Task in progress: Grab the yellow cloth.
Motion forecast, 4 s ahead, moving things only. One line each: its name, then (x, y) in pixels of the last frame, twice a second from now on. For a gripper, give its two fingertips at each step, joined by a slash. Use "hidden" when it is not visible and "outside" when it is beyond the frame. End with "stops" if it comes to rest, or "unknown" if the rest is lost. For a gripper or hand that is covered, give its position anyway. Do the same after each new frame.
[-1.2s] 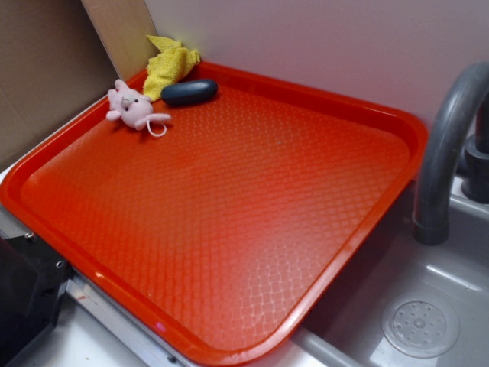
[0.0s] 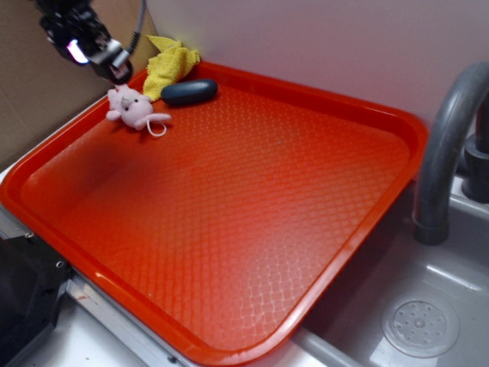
robot's right gripper: (90, 56)/(122, 71) (102, 59)/(134, 75) (115, 61)/(149, 76) (157, 64)/(192, 77) (153, 55)/(187, 65) (143, 56)/(181, 64) (158, 71)/(195, 80) (169, 75)/(190, 81) (161, 72)/(175, 76)

